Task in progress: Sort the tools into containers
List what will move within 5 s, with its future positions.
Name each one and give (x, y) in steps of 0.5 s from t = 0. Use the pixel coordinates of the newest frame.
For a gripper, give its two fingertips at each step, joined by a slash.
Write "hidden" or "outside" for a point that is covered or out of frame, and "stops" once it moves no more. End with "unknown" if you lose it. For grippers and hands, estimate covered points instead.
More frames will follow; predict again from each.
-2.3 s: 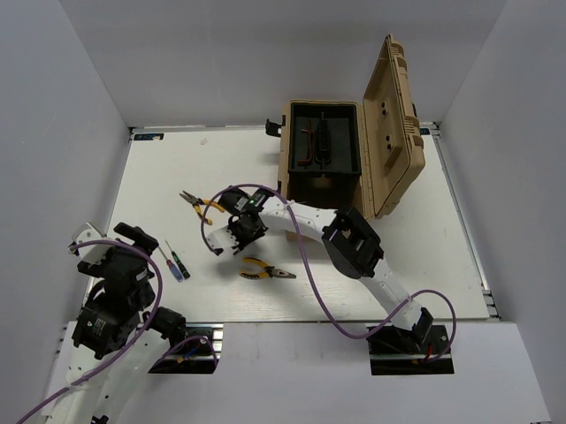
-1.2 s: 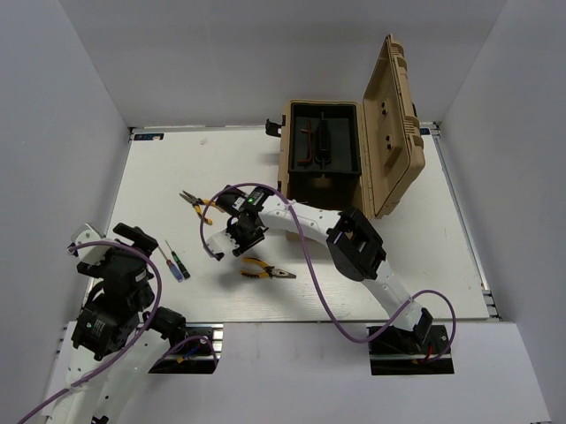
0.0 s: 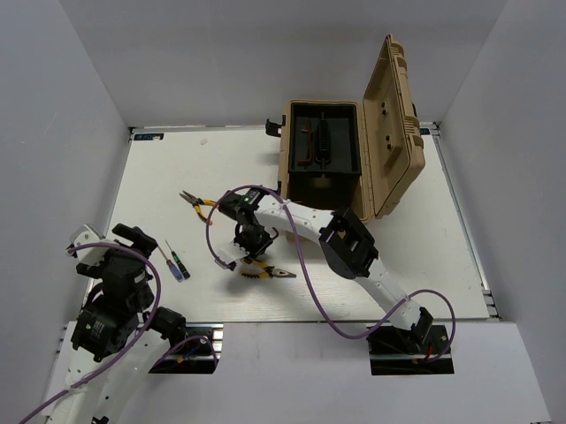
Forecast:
thin brown hex key: (263, 243) (261, 242) (255, 240) (246, 243) (229, 221) (224, 175) (265, 133) (295, 133) (304, 139) (306, 141) (308, 141)
robot's left gripper: (112, 249)/(135, 227) (112, 249)/(134, 228) (112, 249)/(134, 228) (112, 249)/(134, 228) (112, 250)/(134, 228) (110, 251)/(131, 230) (112, 248)/(134, 227) (115, 245)/(137, 226) (142, 233)/(166, 218) (191, 230)/(213, 219) (201, 229)/(213, 224)
robot's right gripper: (261, 254)/(256, 250) (256, 244)/(255, 243) (252, 242)/(252, 242) (243, 248)/(243, 248) (224, 222)/(224, 222) (218, 175)/(218, 175) (265, 118)/(265, 118) (298, 125)/(298, 125) (303, 136)/(303, 136) (298, 145)/(303, 144) (284, 152)/(291, 144)

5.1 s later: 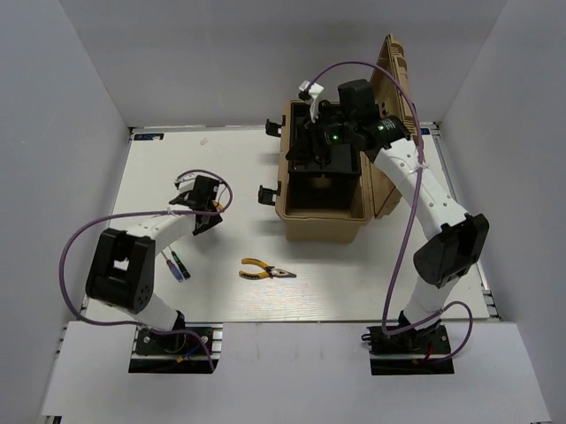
yellow-handled combination pliers: (203, 206) (203, 206) (205, 194) (228, 156) (277, 167) (308, 166) (321, 178) (324, 184) (320, 200) (315, 205) (315, 205)
robot's left gripper: (200, 227)/(212, 221) (196, 219)/(207, 213) (198, 214)/(200, 213) (226, 159)/(228, 159) (270, 171)/(270, 172) (300, 169)/(300, 170) (319, 178)/(320, 179) (313, 184)/(313, 185) (312, 181)/(317, 190) (266, 164)/(273, 168) (172, 230)/(195, 217)
robot's right gripper: (286, 156)/(292, 148) (290, 171)/(296, 163) (292, 173)/(300, 159) (312, 160)/(312, 160) (317, 148)/(317, 148) (318, 137)/(318, 137) (322, 138)/(322, 138) (322, 140)/(322, 140) (322, 143)/(322, 143) (313, 207)/(316, 178) (275, 246)/(276, 244)

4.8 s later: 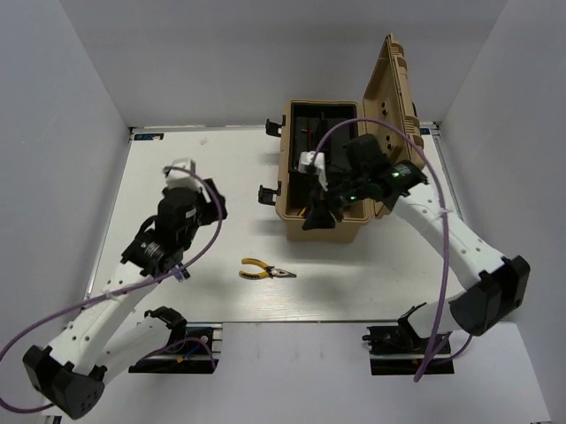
yellow-handled needle-nose pliers: (265, 270) (265, 270) (265, 270) (266, 271) (269, 274) (244, 223) (296, 185) (313, 202) (315, 207) stops
robot's left gripper: (199, 201)/(223, 197) (164, 248)/(186, 231) (162, 260)/(181, 241) (160, 265)/(177, 245) (165, 272)/(180, 252) (167, 272)/(177, 257) (173, 273)/(185, 257) (179, 271)/(194, 256) (178, 268)/(187, 260) (175, 260)/(184, 252) (175, 264)/(183, 257)
robot's right gripper: (301, 228)/(302, 217) (259, 263)/(262, 252) (256, 263)/(261, 251) (256, 262)/(259, 255) (257, 265)/(257, 264) (231, 211)/(231, 209) (290, 167)/(291, 165) (304, 184)/(311, 175) (309, 173)/(309, 173) (318, 192)/(318, 192) (315, 194)/(315, 194)

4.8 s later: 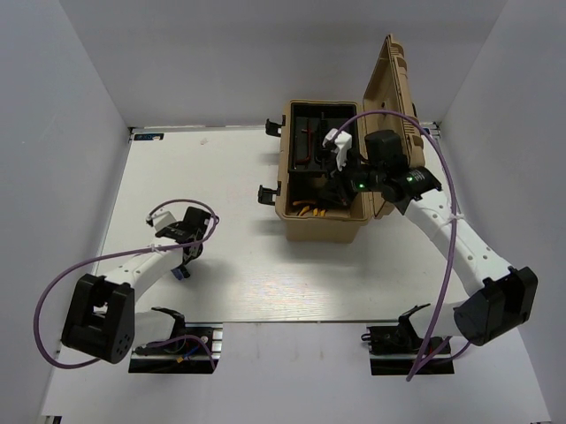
green and black screwdriver: (179, 261) (181, 259) (191, 237) (233, 175) (308, 123) (331, 123) (342, 136) (344, 152) (338, 151) hidden hidden
robot's left gripper: (176, 258)/(184, 251) (175, 265)/(182, 259) (181, 254)/(183, 252) (229, 177)/(232, 176) (307, 120)/(309, 120) (343, 130)/(345, 130) (338, 134)/(343, 133) (329, 140)/(329, 140) (196, 203)/(218, 187) (170, 267)/(184, 250) (169, 272)/(178, 258)
robot's right gripper: (319, 193)/(319, 193) (314, 195)/(314, 194) (310, 204)/(317, 189) (316, 195)/(317, 192) (332, 167)/(332, 167) (338, 168)/(338, 168) (338, 168)/(338, 168) (330, 180)/(347, 162) (329, 186)/(329, 186) (312, 197)/(312, 196) (312, 202)/(312, 202)

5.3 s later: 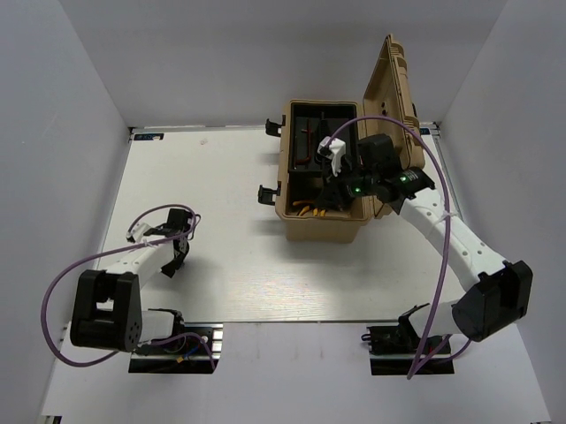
blue and red screwdriver: hidden (160, 263) (233, 198) (316, 128) (345, 133) (340, 149) (344, 151) (344, 151) (344, 151) (344, 151) hidden
tan toolbox lid: (393, 128) (393, 128) (393, 128) (393, 128) (393, 128) (393, 128) (393, 128) (393, 128) (392, 128) (384, 128) (356, 140)
robot's left gripper: (166, 271)/(174, 258) (167, 262)/(169, 258) (223, 153)/(226, 151) (316, 118)/(318, 118) (341, 142)/(344, 142) (338, 135)/(348, 133) (320, 150)/(320, 150) (224, 169)/(250, 169) (211, 189)/(238, 189) (202, 192)/(231, 192) (202, 192)/(231, 192)
robot's right gripper: (315, 204)/(315, 203) (311, 213)/(323, 196) (323, 197)/(323, 197) (339, 167)/(339, 167) (352, 165)/(352, 165) (353, 168)/(355, 167) (343, 177)/(356, 166) (384, 108)/(384, 108) (426, 101)/(426, 101) (397, 115)/(397, 115) (359, 141)/(359, 141)

